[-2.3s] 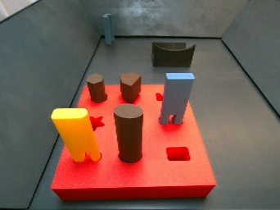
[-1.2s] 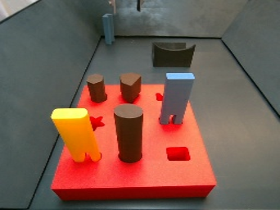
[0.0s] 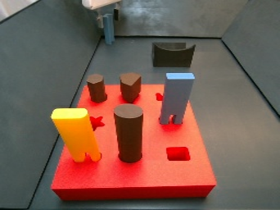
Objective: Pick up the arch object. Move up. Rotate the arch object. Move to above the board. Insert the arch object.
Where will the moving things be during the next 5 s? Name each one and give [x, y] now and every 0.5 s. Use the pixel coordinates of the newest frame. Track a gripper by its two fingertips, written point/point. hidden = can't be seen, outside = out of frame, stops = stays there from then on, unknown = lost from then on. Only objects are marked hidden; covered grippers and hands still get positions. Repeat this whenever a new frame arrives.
blue arch block: [108, 29] [109, 28] [110, 28] [111, 27] [110, 22] [112, 15] [116, 5] [120, 2] stops
gripper: [117, 21]/[103, 27] [115, 23]/[102, 29] [112, 25]/[106, 28] [113, 24]/[107, 27] [113, 23]/[107, 26] [112, 10]/[106, 13] outside/[113, 2] outside outside stops

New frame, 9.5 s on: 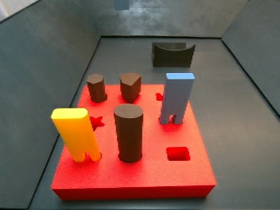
blue arch block: [121, 0] [120, 0] [121, 14] [122, 26] [123, 35] [124, 45] stops
gripper: outside outside [115, 9]/[129, 9] [117, 29]/[130, 29] [118, 45]/[130, 45] [111, 38]/[138, 38] [109, 23]/[137, 22] [109, 26]/[136, 22] [112, 27]/[133, 21] [115, 29]/[130, 20] [120, 29]/[125, 19]

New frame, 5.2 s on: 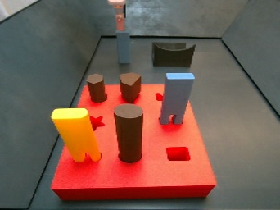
blue arch block: [124, 46] [124, 46] [124, 46] [124, 46] [124, 46] [124, 46] [124, 46] [122, 44] [119, 28] [116, 8] [113, 0]
gripper: [122, 29]/[124, 19] [127, 29]/[119, 20] [132, 28]/[115, 20] [135, 27]/[111, 21] [137, 25]/[109, 23] [136, 26]/[108, 26] [136, 42]/[110, 42] [129, 47]/[118, 47] [127, 30]/[114, 30] [124, 9]/[111, 9] outside

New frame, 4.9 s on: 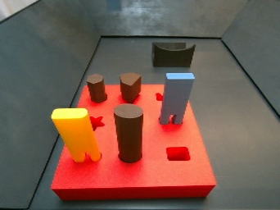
blue arch block: [113, 0] hidden hidden hidden hidden hidden [164, 42] [173, 64] [168, 72] [169, 78] [171, 83]
gripper: outside outside outside outside outside outside [175, 45]/[154, 44] [184, 69]/[164, 69] [178, 78]/[159, 77] [179, 80]/[161, 80] [181, 91]/[163, 90]

